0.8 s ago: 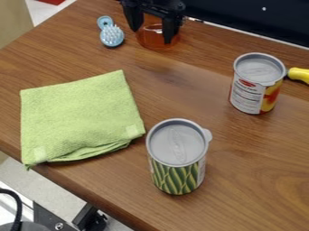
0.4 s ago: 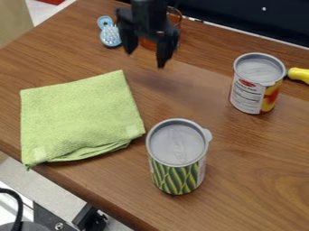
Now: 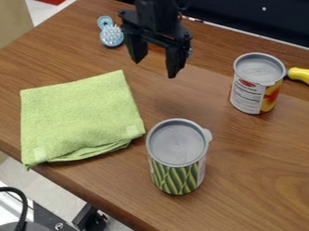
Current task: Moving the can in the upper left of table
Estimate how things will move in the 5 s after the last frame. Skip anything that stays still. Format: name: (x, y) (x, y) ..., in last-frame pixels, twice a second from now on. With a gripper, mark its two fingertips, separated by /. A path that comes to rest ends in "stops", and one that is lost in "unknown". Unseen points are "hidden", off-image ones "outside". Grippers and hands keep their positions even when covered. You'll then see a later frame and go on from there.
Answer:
green bean can: (177, 156) (177, 156) (177, 156) (178, 155) (181, 148) (183, 135) (182, 107) (182, 88) (185, 71) (191, 59) (195, 54)
black robot gripper: (137, 63)/(172, 78) (133, 96)/(176, 112) (131, 133)/(181, 150) (131, 163)/(185, 181) (139, 161)/(191, 177) (145, 152)/(194, 167) (146, 121)/(190, 136) (147, 99)/(184, 114) (151, 80)/(183, 95) (158, 68)/(191, 82) (163, 63)/(196, 76)

